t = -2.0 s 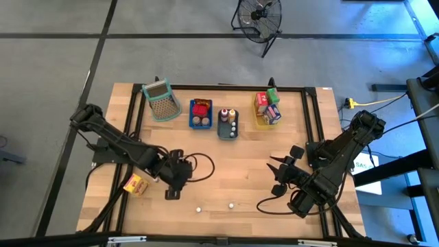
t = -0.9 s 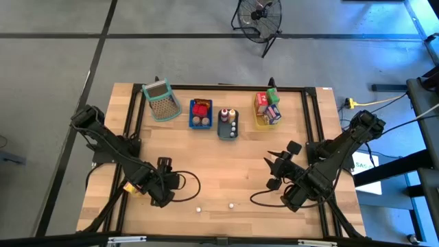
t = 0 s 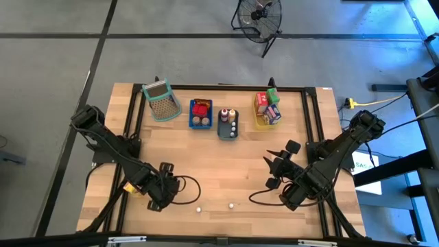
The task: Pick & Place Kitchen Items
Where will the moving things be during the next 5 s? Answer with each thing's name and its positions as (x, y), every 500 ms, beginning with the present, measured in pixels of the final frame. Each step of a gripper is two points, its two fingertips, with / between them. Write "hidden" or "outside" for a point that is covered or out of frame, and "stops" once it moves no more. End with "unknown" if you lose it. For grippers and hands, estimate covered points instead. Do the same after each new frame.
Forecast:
robot's left gripper: (172, 184)/(168, 195) (171, 184)/(168, 195) (170, 185)/(166, 196) (171, 186)/(167, 196) (170, 187)/(167, 194) (170, 188)/(169, 192) (175, 190)/(174, 192) (181, 171)/(180, 173) (201, 139)/(200, 141) (216, 130)/(214, 132) (221, 122)/(220, 124)
robot's right gripper: (264, 156)/(267, 150) (264, 157)/(267, 151) (263, 157)/(267, 151) (263, 157)/(267, 151) (264, 158)/(267, 152) (264, 158)/(267, 152) (264, 158)/(267, 152) (263, 162)/(266, 156) (264, 172)/(266, 165) (263, 173)/(265, 167) (266, 181)/(267, 174)

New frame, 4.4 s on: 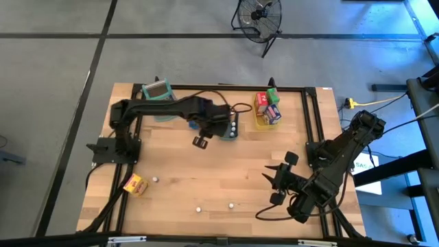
robot's left gripper: (213, 131)/(212, 133) (220, 122)/(219, 124) (224, 125)/(223, 127) (224, 123)/(225, 125) (223, 123)/(225, 125) (224, 126)/(226, 128) stops
robot's right gripper: (263, 173)/(265, 167) (265, 180)/(267, 173) (265, 181)/(267, 174) (266, 181)/(267, 174) (266, 180)/(268, 174) stops

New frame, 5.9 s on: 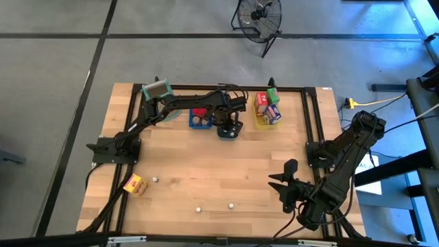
robot's left gripper: (223, 129)/(226, 130) (224, 128)/(228, 129) (225, 126)/(229, 128) (214, 161)/(215, 165) (206, 179)/(205, 184) (208, 175)/(208, 182) (206, 175)/(206, 188) (204, 198)/(204, 211) (203, 198)/(202, 211) (199, 205)/(199, 218) (198, 207)/(196, 219)
robot's right gripper: (269, 182)/(269, 176) (269, 183)/(269, 176) (270, 184)/(270, 177) (269, 184)/(269, 178) (267, 184)/(267, 177) (266, 184)/(266, 177) (266, 184)/(266, 178) (266, 184)/(266, 177) (266, 185)/(266, 178) (267, 189)/(266, 182) (265, 191)/(264, 184)

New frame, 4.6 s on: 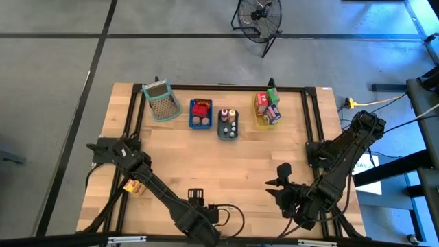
robot's left gripper: (198, 207)/(198, 219) (198, 207)/(196, 218) (199, 205)/(196, 217) (198, 204)/(196, 216) (198, 204)/(195, 216) (199, 202)/(196, 214) (190, 188)/(190, 201) (198, 196)/(197, 208) (198, 201)/(198, 213) stops

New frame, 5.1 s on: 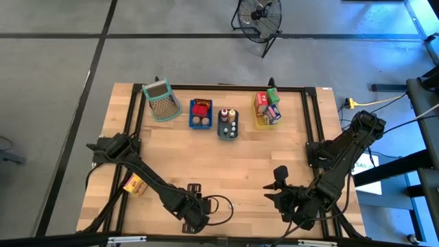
robot's left gripper: (200, 204)/(199, 215) (201, 203)/(200, 214) (200, 206)/(199, 213) (199, 208)/(199, 211) (197, 200)/(197, 203) (210, 160)/(209, 163) (225, 130)/(224, 132) (222, 124)/(221, 126) (224, 125)/(224, 127) (223, 124)/(224, 126) (221, 129)/(221, 131)
robot's right gripper: (264, 194)/(263, 187) (264, 194)/(262, 187) (263, 194)/(262, 187) (263, 194)/(262, 187) (263, 194)/(262, 188) (269, 203)/(268, 196) (273, 213)/(272, 206) (273, 218)/(271, 210) stops

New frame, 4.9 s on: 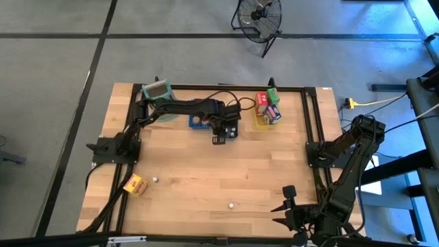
robot's left gripper: (222, 129)/(222, 131) (222, 128)/(222, 130) (223, 129)/(223, 131) (223, 130)/(223, 132) (223, 129)/(223, 133) (223, 129)/(223, 133) (224, 125)/(224, 130) (223, 126)/(223, 131) (215, 143)/(217, 148) (216, 138)/(217, 145) (215, 135)/(218, 149)

